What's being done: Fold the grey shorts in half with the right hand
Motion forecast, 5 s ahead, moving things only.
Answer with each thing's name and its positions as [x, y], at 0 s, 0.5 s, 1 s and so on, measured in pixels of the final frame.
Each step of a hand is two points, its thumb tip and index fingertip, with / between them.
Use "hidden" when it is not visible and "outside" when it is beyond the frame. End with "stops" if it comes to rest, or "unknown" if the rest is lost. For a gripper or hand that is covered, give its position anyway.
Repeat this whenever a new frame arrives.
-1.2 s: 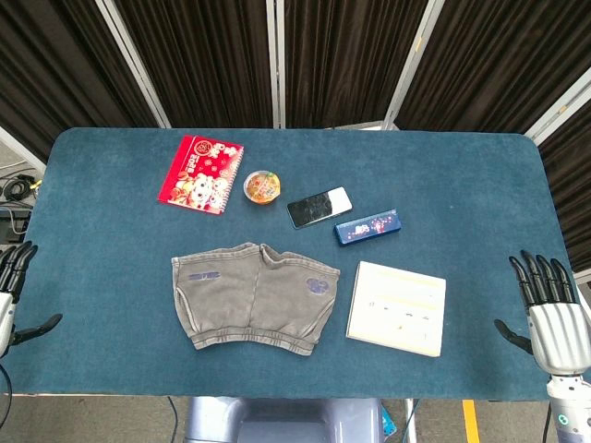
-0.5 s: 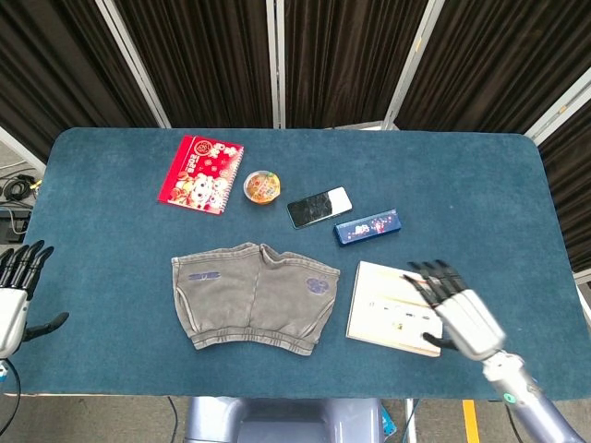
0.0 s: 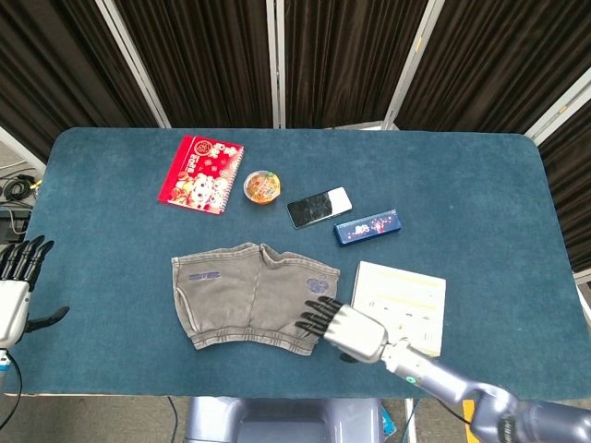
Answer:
grey shorts: [254, 298] [254, 298] [253, 298] [253, 297] [263, 301] [278, 307] [261, 305] [253, 304] [247, 304] stops
left robot hand: [68, 308]/[53, 242] [68, 308]/[54, 242] [68, 308]/[53, 242] [68, 308]/[53, 242] [68, 309]/[53, 242] [69, 309]/[54, 242] [61, 304]/[41, 237] [52, 300]/[31, 233] [45, 296]/[22, 230] stops
right robot hand: [341, 357]/[296, 324] [303, 343]/[277, 331] [298, 332]/[278, 321] [295, 324]/[281, 316] [308, 327]/[299, 323] [322, 334]/[313, 332] [264, 336]/[256, 335] [230, 335]/[222, 335] [204, 333]/[196, 334] [199, 330]/[180, 330] [234, 297]/[203, 289]

